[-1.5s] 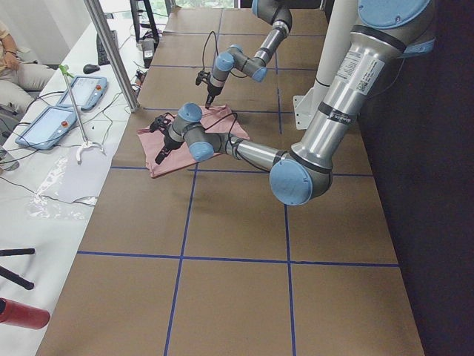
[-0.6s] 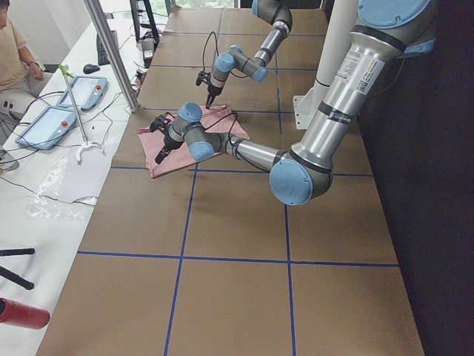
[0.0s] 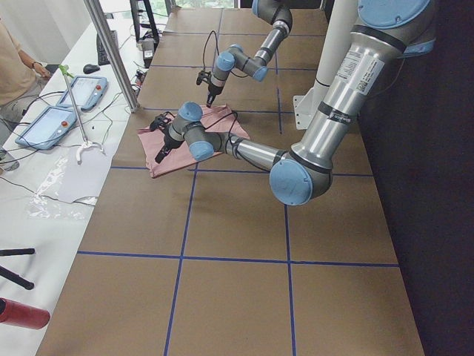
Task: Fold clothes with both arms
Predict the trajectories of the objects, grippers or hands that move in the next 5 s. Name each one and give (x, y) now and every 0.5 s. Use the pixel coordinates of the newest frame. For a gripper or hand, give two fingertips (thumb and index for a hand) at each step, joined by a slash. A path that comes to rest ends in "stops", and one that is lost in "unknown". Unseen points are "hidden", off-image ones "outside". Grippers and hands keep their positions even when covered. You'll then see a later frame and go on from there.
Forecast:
pink shirt: (190, 139) (204, 127) (217, 115) (223, 110) stops
hand on the right: (46, 73)/(51, 77) (50, 69)/(54, 74) (53, 66)/(58, 70) (54, 63)/(58, 68) (52, 62)/(56, 67) (51, 62)/(56, 67) (52, 62)/(56, 68) (52, 62)/(56, 68) (54, 61)/(57, 66) (57, 59)/(61, 64) (60, 57)/(64, 62)
robot's left gripper: (158, 162)/(169, 150) (158, 159)/(169, 147) (160, 158)/(170, 146) (162, 156)/(172, 143) (196, 146)/(202, 130) (241, 140)/(242, 124) (265, 129)/(262, 116) (268, 129)/(267, 120) (268, 132)/(266, 123) (268, 130)/(267, 126) (267, 128)/(267, 128)
robot's right gripper: (209, 108)/(209, 107) (224, 97)/(224, 97) (246, 88)/(246, 88) (249, 88)/(249, 85) (254, 79)/(254, 72) stops

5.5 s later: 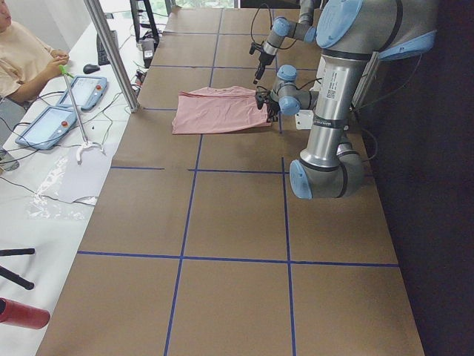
robot's right gripper: (255, 84)/(256, 77) (255, 94)/(256, 87) (257, 96)/(258, 89) stops

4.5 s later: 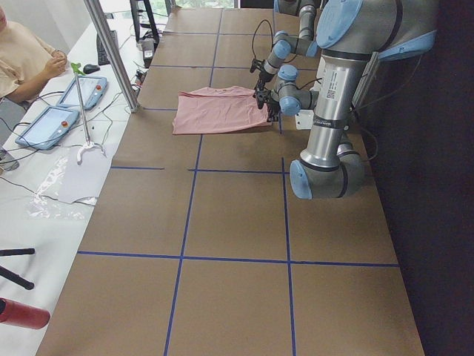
pink shirt: (221, 111) (220, 111) (220, 111) (220, 111) (225, 111) (230, 111) stops
robot's left gripper: (268, 122)/(268, 122) (268, 121)/(268, 121) (268, 121)/(268, 121) (268, 118)/(268, 118) (280, 98)/(280, 98) (272, 96)/(272, 96) (241, 104)/(241, 104) (221, 116)/(221, 116) (215, 120)/(215, 119) (211, 121)/(216, 108) (212, 115)/(218, 102)
robot's right gripper: (255, 98)/(256, 91) (255, 98)/(256, 91) (255, 96)/(255, 94) (255, 93)/(255, 93) (263, 75)/(263, 74) (263, 75)/(263, 75) (242, 81)/(242, 81) (224, 94)/(224, 94) (217, 100)/(218, 97) (218, 99)/(221, 90) (222, 84)/(223, 74)

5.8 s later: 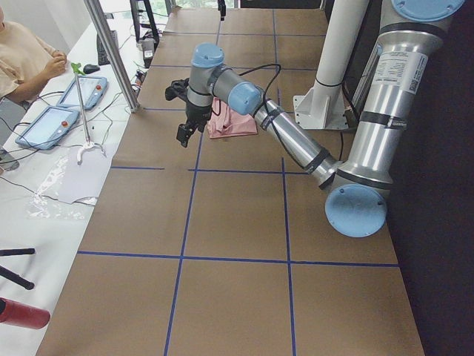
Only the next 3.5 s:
robot's left gripper: (184, 147)/(200, 134) (193, 186)/(205, 167) (199, 219)/(210, 198) (205, 251)/(216, 227) (209, 266)/(219, 239) (211, 269)/(221, 242) (213, 271)/(222, 244) (220, 277)/(228, 249)
robot's right gripper: (224, 21)/(221, 12) (243, 3)/outside (252, 3)/outside (251, 7)/(250, 1) stops

